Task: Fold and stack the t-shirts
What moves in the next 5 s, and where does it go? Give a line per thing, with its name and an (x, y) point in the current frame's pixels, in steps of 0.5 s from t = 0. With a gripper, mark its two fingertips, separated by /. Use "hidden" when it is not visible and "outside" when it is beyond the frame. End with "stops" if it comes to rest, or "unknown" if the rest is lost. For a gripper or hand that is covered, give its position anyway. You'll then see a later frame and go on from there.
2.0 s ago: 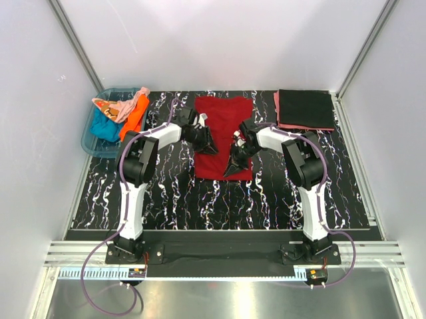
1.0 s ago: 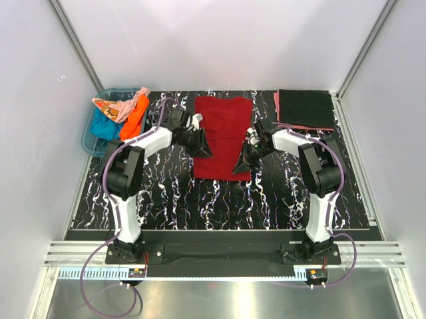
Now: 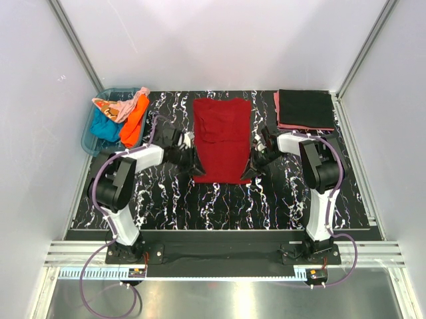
red t-shirt: (222, 141) (224, 145) (225, 155) (227, 159) (227, 159) (227, 159) (227, 159) (227, 159) (227, 159) (222, 165) (222, 162)
left gripper: (201, 176)/(206, 173) (200, 187)/(204, 185) (195, 202)/(200, 199) (189, 208)/(199, 203) (196, 206)/(206, 197) (199, 205)/(209, 197) (201, 204)/(207, 199) (202, 203)/(208, 199) (204, 203)/(208, 200) (196, 209)/(200, 207) (194, 190)/(198, 188)
right gripper: (240, 178)/(244, 180) (242, 185)/(246, 187) (245, 196)/(252, 199) (251, 198)/(264, 204) (253, 202)/(266, 209) (252, 201)/(265, 208) (251, 200)/(262, 206) (250, 199)/(260, 205) (253, 201)/(258, 204) (252, 201)/(256, 205) (254, 185)/(258, 189)

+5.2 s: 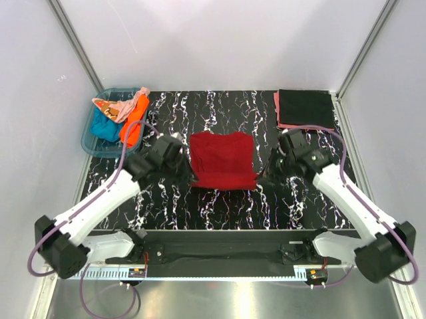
red t-shirt: (222, 161) (222, 158) (221, 153) (221, 153) (222, 151) (224, 147) stops
left gripper: (194, 183)/(198, 180) (196, 150)/(199, 148) (190, 135)/(197, 131) (194, 131)/(203, 126) (210, 137)/(215, 133) (203, 130)/(208, 126) (207, 132)/(212, 128) (209, 136)/(214, 131) (204, 145)/(210, 141) (205, 142)/(211, 139) (226, 158)/(233, 156)
right gripper: (255, 179)/(259, 182) (250, 149)/(254, 151) (245, 126)/(251, 129) (241, 124)/(250, 128) (237, 137)/(242, 139) (234, 127)/(240, 129) (238, 124)/(243, 127) (241, 122)/(247, 126) (245, 120)/(255, 126) (252, 124)/(267, 132) (265, 138)/(281, 149)

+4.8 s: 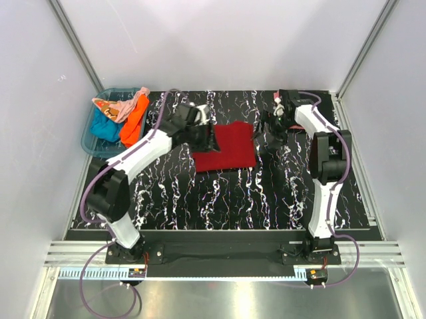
left gripper: (213, 152)/(220, 150) (253, 172)/(258, 166) (257, 168)/(256, 158) (258, 167)/(256, 158) (255, 164)/(254, 152) (252, 166)/(253, 158) (256, 167)/(254, 157) (262, 169)/(261, 157) (261, 168)/(261, 157) (256, 162)/(256, 146) (254, 161)/(255, 145)
right gripper: (254, 137)/(269, 145) (287, 140)/(304, 156) (286, 143)/(309, 159) (285, 144)/(308, 160) (280, 142)/(298, 161) (273, 138)/(286, 158) (278, 142)/(293, 162) (279, 140)/(296, 160) (279, 141)/(296, 161) (276, 138)/(289, 158) (262, 133)/(278, 150)

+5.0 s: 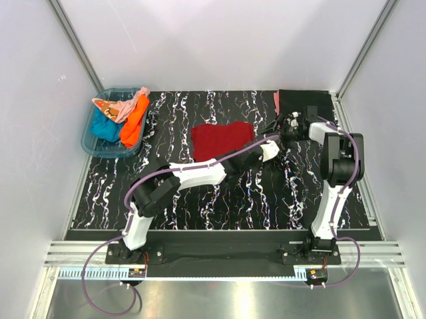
red t-shirt: (224, 147) (224, 147) (224, 147) (224, 147) (235, 144) (260, 130) (275, 114) (279, 105) (283, 104) (287, 102) (289, 102)
left gripper: (254, 161)/(255, 145) (250, 162)/(252, 150) (248, 162)/(250, 154) (248, 162)/(250, 156) (230, 162)/(236, 143) (202, 178)/(209, 156) (189, 190)/(194, 169) (189, 192)/(194, 169) (192, 190)/(199, 168) (197, 189)/(204, 167) (200, 188)/(207, 165)
right gripper: (262, 133)/(278, 150) (256, 132)/(270, 145) (247, 131)/(258, 138) (247, 129)/(253, 133) (253, 127)/(257, 129) (268, 108)/(272, 110) (278, 91)/(282, 93) (280, 85)/(284, 87) (285, 84)/(289, 86) (289, 82)/(293, 84) (293, 82)/(297, 84)

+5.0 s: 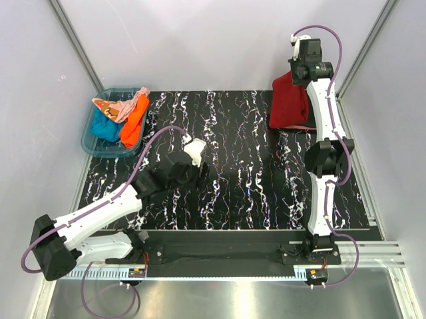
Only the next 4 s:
red t-shirt: (289, 102) (292, 100) (296, 101) (299, 103) (302, 104) (305, 106) stops
left gripper: (200, 188)/(207, 165) (200, 187)/(207, 164) (201, 186)/(208, 163) (205, 183)/(211, 160) (207, 179)/(215, 157) (210, 174)/(218, 152) (213, 170)/(222, 148) (215, 166)/(220, 139) (200, 178)/(209, 158)
right gripper: (293, 82)/(297, 84) (295, 80)/(299, 82) (299, 81)/(303, 83) (303, 83)/(307, 85) (308, 86)/(313, 88) (309, 90)/(316, 92) (311, 95)/(319, 97) (307, 89)/(320, 94) (267, 117)/(283, 125)

